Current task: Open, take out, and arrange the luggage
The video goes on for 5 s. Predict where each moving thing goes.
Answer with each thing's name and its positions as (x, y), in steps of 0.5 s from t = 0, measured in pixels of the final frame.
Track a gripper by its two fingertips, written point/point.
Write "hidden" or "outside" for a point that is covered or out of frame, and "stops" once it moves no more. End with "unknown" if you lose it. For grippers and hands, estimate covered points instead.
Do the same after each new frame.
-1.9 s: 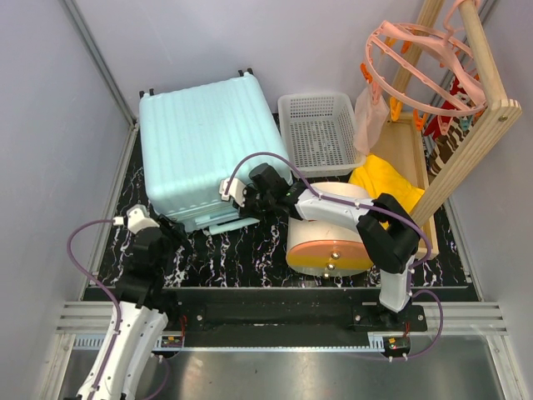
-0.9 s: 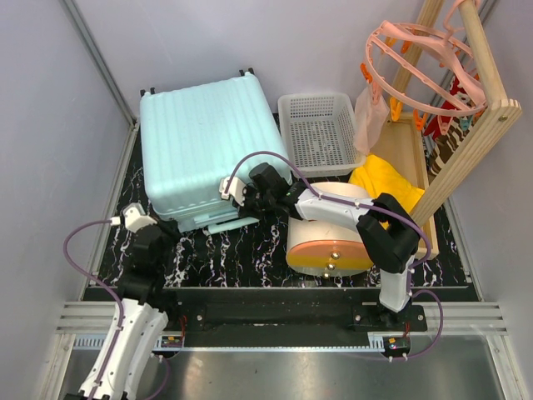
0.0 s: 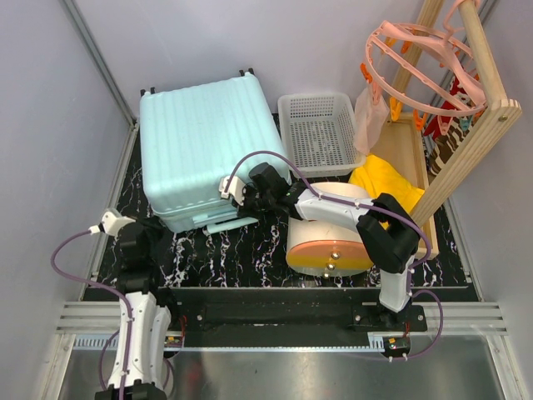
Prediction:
mint hard-shell suitcase: (213, 152) (213, 152) (214, 152) (215, 152) (216, 152) (217, 152) (216, 153) (210, 155) (200, 158) stops
robot's left gripper: (153, 218)/(153, 218) (133, 228)/(145, 206) (107, 211)/(122, 185) (121, 187)/(143, 168) (130, 171)/(152, 156) (138, 167)/(156, 154) (146, 164)/(154, 158) (143, 176)/(152, 170) (139, 186)/(148, 181) (140, 185)/(147, 180) (151, 175)/(156, 173)
robot's right gripper: (242, 208)/(242, 208) (242, 207)/(242, 207) (243, 206)/(244, 206) (230, 234)/(242, 212) (254, 123)/(283, 106) (268, 133)/(292, 127) (262, 136)/(278, 133) (259, 136)/(270, 133) (246, 130)/(257, 127) (233, 131)/(254, 122) (223, 155)/(245, 139)

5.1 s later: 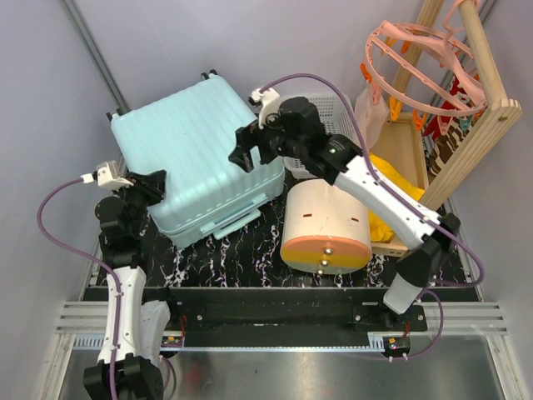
mint hard-shell suitcase: (197, 158) (197, 158) (193, 158) (177, 158) (172, 158) (174, 156) (179, 148) (179, 144) stops
robot's left gripper: (160, 173)/(164, 171) (163, 176)/(168, 174) (151, 178)/(174, 170) (148, 180)/(172, 171) (138, 191)/(161, 177) (151, 203)/(166, 186) (175, 189)/(189, 176) (175, 203)/(195, 193) (202, 223)/(221, 218) (216, 217)/(234, 214) (216, 205)/(230, 203)
robot's right gripper: (231, 158)/(252, 142) (248, 189)/(268, 178) (257, 180)/(277, 175) (249, 168)/(269, 164) (251, 160)/(271, 157) (244, 155)/(264, 147) (243, 172)/(263, 163) (247, 170)/(268, 162) (247, 163)/(268, 155) stops

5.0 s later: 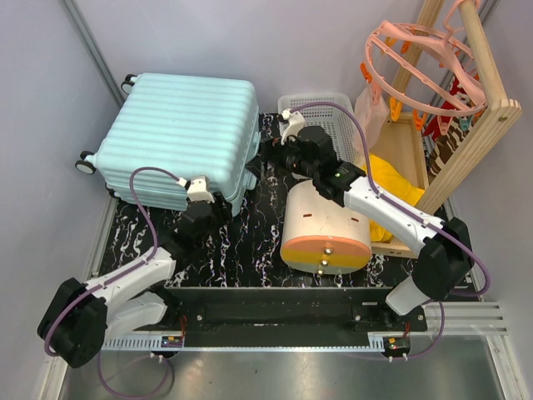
robot's left gripper: (215, 205)/(230, 203) (221, 203)/(226, 203) (221, 203)/(224, 203) (211, 201)/(211, 201) (216, 206)/(221, 205) (212, 206)/(225, 207) (216, 209)/(228, 210) (220, 205)/(227, 205) (221, 205)/(222, 205) (209, 208)/(209, 208) (200, 210)/(201, 210)

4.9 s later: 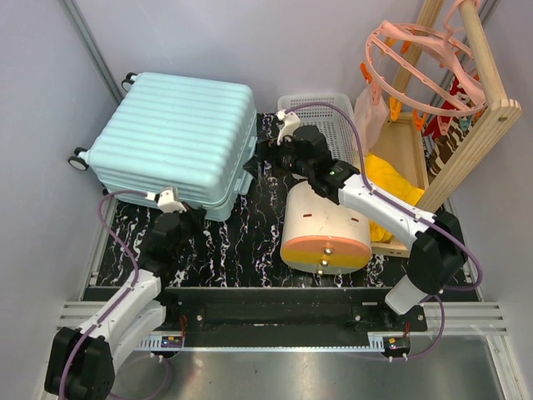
robot's left gripper: (202, 209)/(202, 209) (200, 211)/(200, 211) (200, 211)/(200, 210) (200, 211)/(200, 210) (195, 210)/(195, 210) (190, 203)/(190, 203) (198, 211)/(208, 210) (199, 211)/(208, 211) (202, 210)/(209, 209) (205, 206)/(209, 206) (206, 206)/(206, 206)
robot's right gripper: (245, 167)/(266, 159) (243, 172)/(262, 169) (239, 172)/(257, 172) (241, 174)/(251, 174) (250, 172)/(250, 172) (252, 171)/(252, 171) (252, 171)/(252, 171) (252, 171)/(252, 171) (271, 169)/(271, 169) (271, 171)/(271, 171) (261, 171)/(270, 173)

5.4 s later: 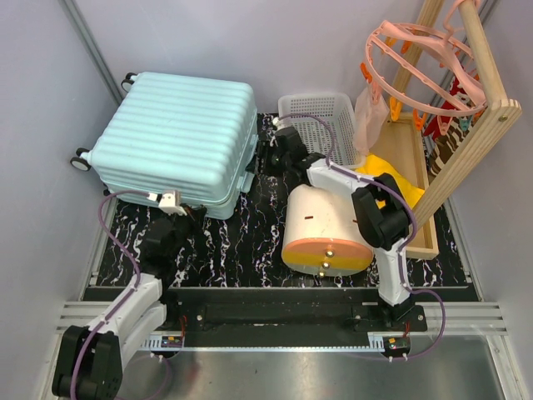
mint hard-shell suitcase: (175, 144) (174, 144) (174, 144) (173, 144) (172, 144) (172, 144) (173, 144) (181, 145) (187, 145) (190, 146) (192, 147)
robot's left gripper: (204, 207)/(204, 207) (203, 208)/(203, 208) (203, 208)/(203, 208) (193, 207)/(193, 207) (180, 207)/(180, 207) (161, 204)/(161, 204) (149, 202)/(149, 202) (142, 201)/(142, 201) (158, 202)/(158, 202) (145, 202)/(145, 202) (143, 202)/(143, 202)
robot's right gripper: (247, 170)/(260, 171) (244, 171)/(258, 172) (244, 170)/(250, 170) (249, 169)/(249, 169) (250, 169)/(250, 169) (251, 169)/(251, 169) (252, 168)/(252, 168) (254, 167)/(254, 167) (271, 154)/(271, 154) stops

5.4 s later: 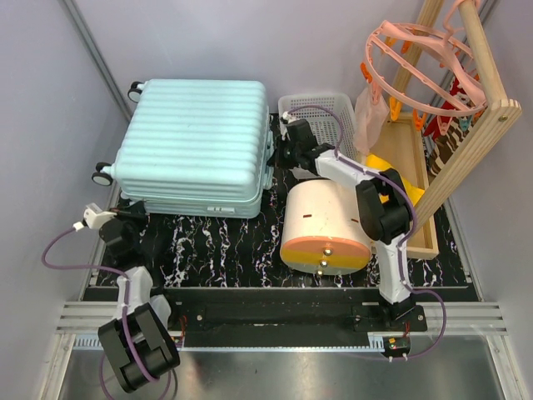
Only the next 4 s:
robot's left gripper: (138, 202)/(138, 202) (137, 207)/(137, 207) (124, 226)/(132, 205) (96, 200)/(113, 175) (96, 185)/(114, 162) (101, 178)/(113, 155) (105, 178)/(113, 155) (107, 174)/(109, 159) (105, 185)/(106, 170)
robot's right gripper: (273, 163)/(273, 163) (273, 149)/(286, 147) (259, 171)/(278, 165) (247, 184)/(267, 173) (235, 186)/(260, 174) (231, 185)/(256, 173) (231, 185)/(256, 173) (229, 186)/(255, 174) (231, 190)/(257, 176)

